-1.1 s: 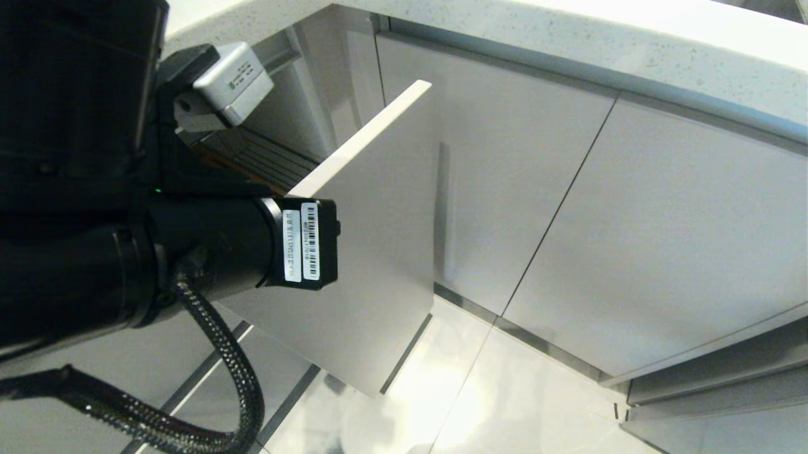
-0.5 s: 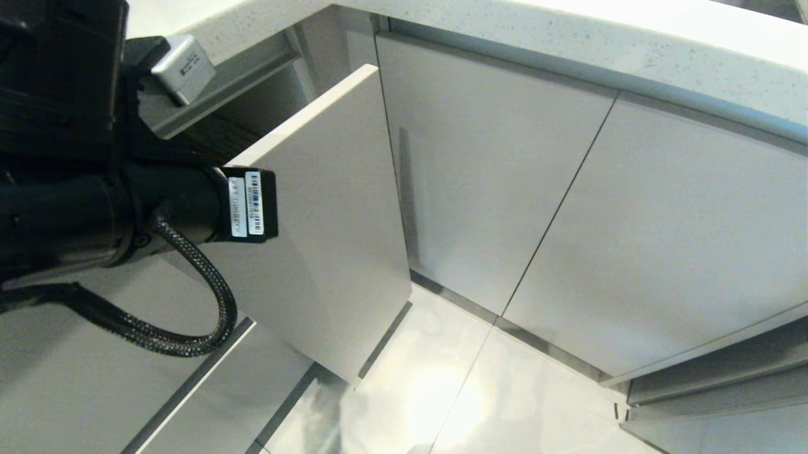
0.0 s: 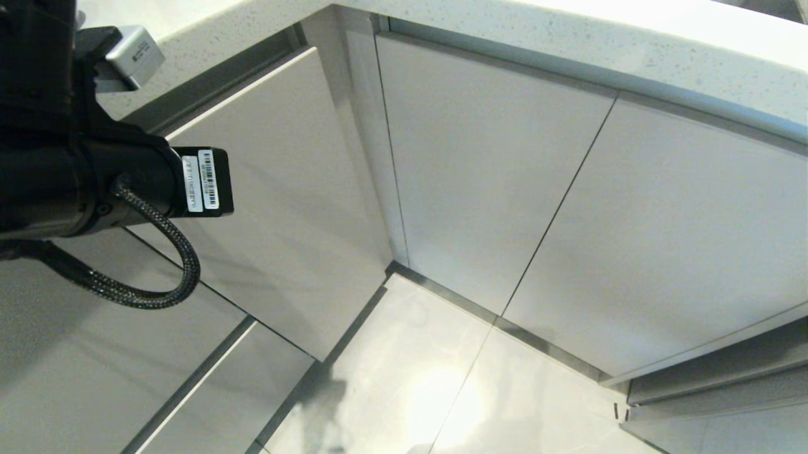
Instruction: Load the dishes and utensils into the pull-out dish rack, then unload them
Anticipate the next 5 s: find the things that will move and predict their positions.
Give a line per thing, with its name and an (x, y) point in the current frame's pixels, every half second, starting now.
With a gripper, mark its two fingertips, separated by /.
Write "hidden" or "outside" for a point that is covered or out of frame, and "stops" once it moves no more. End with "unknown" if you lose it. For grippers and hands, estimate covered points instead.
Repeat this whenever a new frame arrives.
robot's left gripper: (225, 186)/(227, 186) (232, 190)/(234, 191) (254, 192)/(255, 192) (85, 114)/(86, 115) outside outside outside outside outside outside outside

